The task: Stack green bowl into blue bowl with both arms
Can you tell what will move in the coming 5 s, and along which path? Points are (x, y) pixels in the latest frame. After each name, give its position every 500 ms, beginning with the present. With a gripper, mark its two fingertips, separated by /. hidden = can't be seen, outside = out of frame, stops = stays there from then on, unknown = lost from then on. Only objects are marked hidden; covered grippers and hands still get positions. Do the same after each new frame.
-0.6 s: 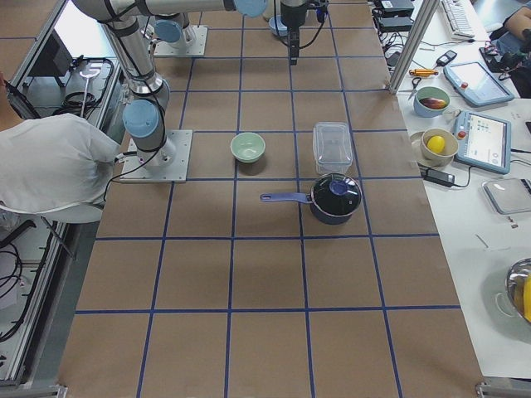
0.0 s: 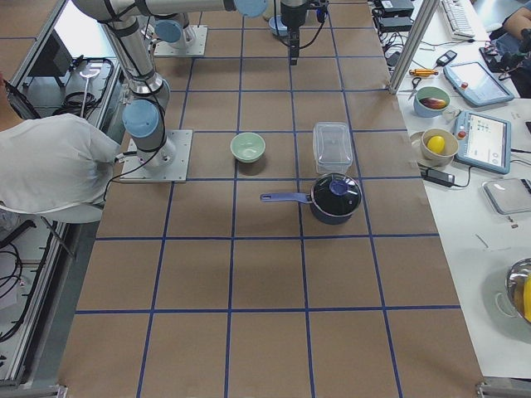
blue bowl: (281, 26) (281, 26) (281, 26) (281, 25) (278, 18) (276, 21) (279, 44) (282, 66) (283, 78) hidden hidden
left gripper: outside outside outside (280, 32)/(280, 26) (279, 25)/(279, 21) (279, 28)/(279, 25) (281, 50)/(281, 47) (284, 73)/(284, 69) (285, 85)/(285, 80) outside outside
right gripper: (293, 66)/(293, 61) (293, 66)/(293, 61) (293, 66)/(293, 61) (293, 66)/(293, 61) (293, 66)/(293, 61) (293, 66)/(293, 61) (293, 66)/(293, 61) (293, 66)/(293, 61) (289, 79)/(289, 74) (280, 105)/(281, 99) (272, 131)/(274, 125)

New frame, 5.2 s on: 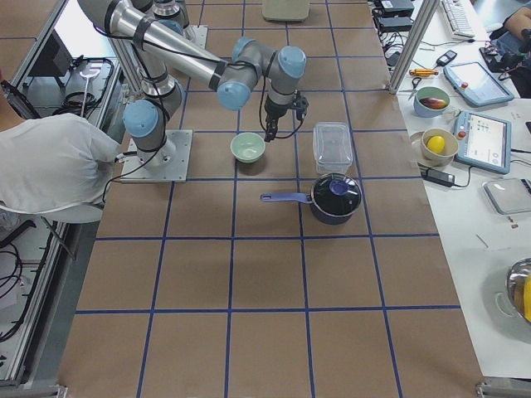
green bowl: (247, 147) (247, 147) (246, 147) (252, 137) (268, 110) (283, 83) (290, 71) (287, 75) (285, 78) stops
right gripper: (268, 142)/(270, 136) (256, 162)/(257, 155) (250, 162)/(251, 157) (253, 151)/(253, 147) (268, 123)/(269, 120) (284, 95)/(285, 92) (293, 80)/(294, 76) (294, 77)/(295, 72) (295, 74)/(297, 69) (289, 73)/(291, 67) (280, 73)/(282, 66)

